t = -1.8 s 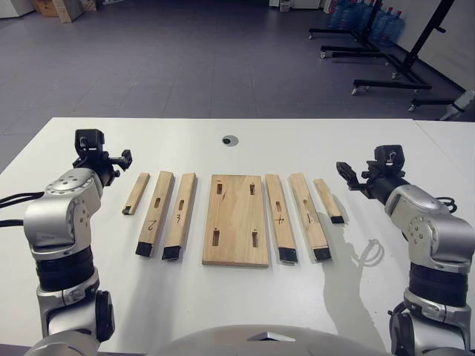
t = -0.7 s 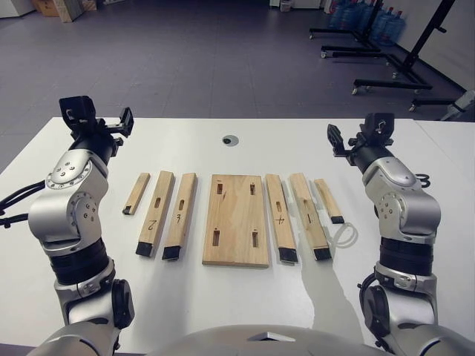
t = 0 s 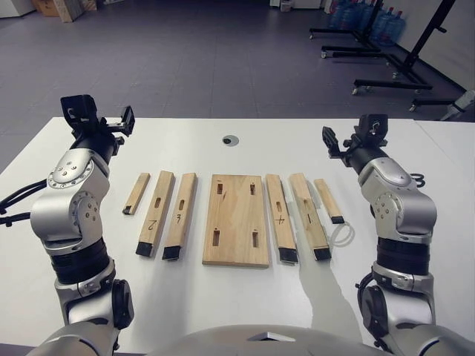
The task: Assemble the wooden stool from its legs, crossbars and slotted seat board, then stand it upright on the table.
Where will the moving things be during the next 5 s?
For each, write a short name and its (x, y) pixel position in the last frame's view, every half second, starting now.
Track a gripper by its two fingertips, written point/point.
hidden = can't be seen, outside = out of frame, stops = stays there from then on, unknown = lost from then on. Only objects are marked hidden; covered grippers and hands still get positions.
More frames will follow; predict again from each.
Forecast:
short wooden crossbar: (329, 201) (329, 201) (329, 201) (329, 201) (340, 169) (293, 112) (246, 112) (235, 117) (232, 120) (230, 123) (228, 125)
left gripper: (84, 106)/(130, 106) (84, 116)/(129, 116) (86, 120)/(130, 120) (87, 121)/(131, 120) (105, 115)/(139, 112) (190, 96)/(206, 92) (220, 101)/(236, 89) (222, 105)/(238, 92) (221, 106)/(237, 95) (222, 107)/(234, 99) (223, 107)/(230, 104)
right gripper: (324, 127)/(361, 125) (320, 179)/(352, 178) (321, 201)/(343, 199) (322, 201)/(337, 200) (334, 171)/(349, 170) (289, 121)/(305, 115) (244, 124)/(258, 114) (233, 129)/(247, 118) (231, 131)/(244, 121) (228, 133)/(242, 123) (224, 137)/(240, 127)

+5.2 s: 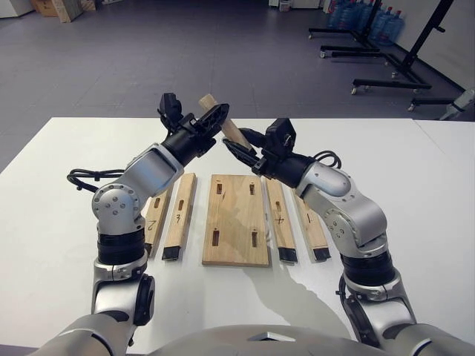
short wooden crossbar: (227, 126) (198, 132) (161, 158) (137, 182) (137, 178) (140, 182) (140, 184) (140, 185) (134, 188) stops
short wooden crossbar: hidden (136, 194) (136, 194) (136, 194) (136, 194) (137, 194) (136, 195) (135, 196) (132, 197) (132, 197) (123, 198)
wooden leg marked 2: (156, 213) (156, 213) (156, 213) (156, 213) (156, 213) (156, 213) (151, 212) (147, 212) (143, 214) stops
left gripper: (222, 108)/(229, 105) (195, 114)/(202, 112) (157, 143)/(164, 140) (129, 167)/(136, 165) (131, 164)/(137, 161) (134, 168)/(140, 165) (134, 171)/(141, 168) (134, 173)/(142, 171) (128, 175)/(137, 174) (128, 175)/(137, 174) (125, 183)/(143, 182)
right gripper: (223, 139)/(240, 129) (256, 125)/(286, 104) (271, 130)/(302, 117) (281, 135)/(313, 129) (278, 137)/(309, 131) (276, 136)/(308, 130) (275, 137)/(307, 130) (274, 138)/(306, 131) (272, 139)/(304, 131) stops

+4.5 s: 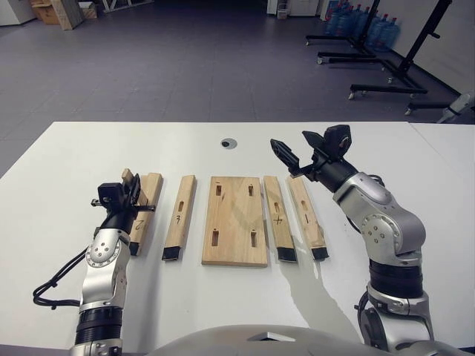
short wooden crossbar: (132, 197) (123, 198) (113, 199) (108, 200) hidden (109, 199) hidden hidden hidden (109, 199) (109, 199)
left gripper: (128, 175)/(137, 174) (125, 183)/(143, 182) (121, 191)/(148, 190) (116, 187)/(149, 186) (101, 147)/(141, 146) (87, 108)/(134, 108) (93, 116)/(137, 115) (98, 124)/(139, 122) (96, 117)/(136, 117) (90, 114)/(130, 116) (116, 195)/(153, 196)
right gripper: (271, 139)/(302, 131) (271, 139)/(302, 131) (270, 139)/(302, 131) (269, 139)/(301, 131) (268, 137)/(301, 129) (268, 135)/(300, 127) (268, 134)/(300, 125) (267, 133)/(299, 124) (271, 132)/(304, 124) (280, 132)/(314, 125) (284, 134)/(318, 128)

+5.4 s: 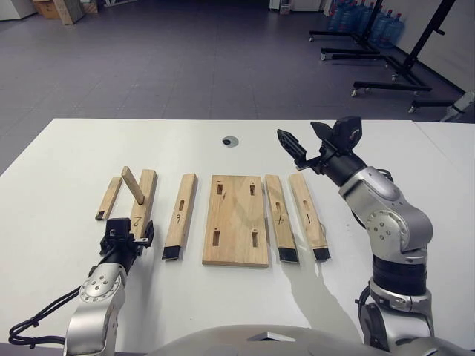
short wooden crossbar: (133, 186) (136, 184) (137, 172) (153, 129) (179, 67) (207, 85) (219, 96) (221, 97) (223, 98) (229, 99) (237, 98)
wooden leg marked 2: (140, 211) (142, 209) (143, 200) (171, 163) (217, 108) (246, 117) (257, 129) (259, 130) (262, 131) (266, 131) (273, 128)
left gripper: (119, 220)/(151, 220) (129, 219)/(150, 218) (132, 209)/(149, 208) (153, 176)/(169, 176) (187, 133)/(203, 134) (209, 149)/(223, 146) (220, 159)/(234, 156) (222, 159)/(236, 158) (225, 160)/(239, 159) (225, 162)/(239, 162) (223, 166)/(235, 165)
right gripper: (278, 130)/(311, 122) (276, 129)/(309, 122) (274, 130)/(307, 122) (292, 104)/(315, 92) (324, 60)/(330, 42) (270, 111)/(287, 94) (255, 105)/(270, 88) (253, 104)/(266, 86) (251, 102)/(261, 85) (255, 103)/(261, 94) (264, 101)/(267, 93)

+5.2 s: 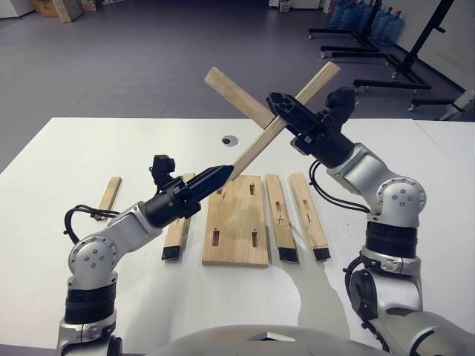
short wooden crossbar: (240, 98) (268, 98) (263, 125) (256, 129) (246, 141) (241, 148) (237, 153) (234, 157) (231, 161) (228, 162) (225, 164)
wooden leg marked 2: (276, 127) (308, 115) (301, 136) (294, 138) (282, 146) (278, 151) (275, 154) (272, 158) (268, 161) (264, 162) (260, 164)
slotted wooden seat board: (236, 220) (236, 220) (236, 220) (236, 220) (236, 220) (235, 221) (233, 223) (231, 226) (228, 228) (224, 230) (220, 233)
left gripper: (222, 167)/(234, 167) (192, 177)/(219, 184) (187, 181)/(217, 188) (188, 187)/(217, 194) (192, 191)/(220, 198) (195, 192)/(224, 199) (198, 193)/(226, 200) (200, 193)/(229, 201) (202, 193)/(231, 201) stops
right gripper: (267, 99)/(270, 93) (294, 93)/(290, 96) (286, 117)/(282, 124) (278, 120)/(274, 130) (266, 130)/(262, 143) (260, 136)/(258, 150) (256, 141)/(255, 155) (253, 146)/(251, 159) (249, 150)/(247, 163) (245, 153)/(244, 165) (242, 155)/(240, 168)

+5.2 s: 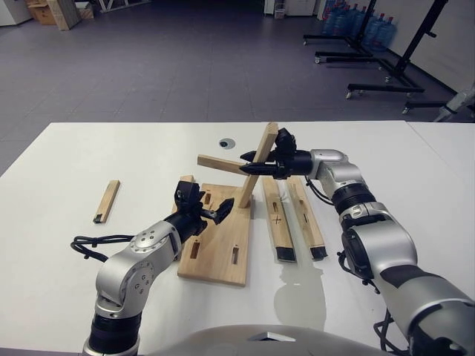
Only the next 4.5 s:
short wooden crossbar: (224, 165) (223, 164) (222, 164) (222, 164) (222, 164) (224, 164) (235, 162) stops
wooden leg marked 2: (258, 165) (258, 164) (257, 163) (257, 163) (257, 163) (259, 162) (268, 156) stops
slotted wooden seat board: (218, 234) (219, 235) (219, 236) (219, 236) (219, 236) (224, 235) (243, 234) stops
wooden leg marked 1: (310, 216) (310, 216) (310, 216) (310, 216) (310, 216) (310, 216) (310, 216) (310, 216) (311, 215) (334, 186)
left gripper: (205, 192)/(234, 198) (206, 191)/(235, 197) (206, 190)/(235, 197) (198, 184)/(226, 191) (188, 185)/(213, 196) (177, 204)/(195, 232) (177, 194)/(201, 216) (125, 170)/(162, 173) (136, 174)/(172, 177) (135, 159)/(170, 164)
right gripper: (240, 156)/(239, 168) (242, 171)/(240, 184) (243, 186)/(240, 199) (258, 154)/(254, 170) (275, 111)/(277, 125) (298, 44)/(328, 35) (310, 66)/(343, 61) (303, 199)/(334, 200) (302, 222)/(327, 221) (328, 196)/(348, 195)

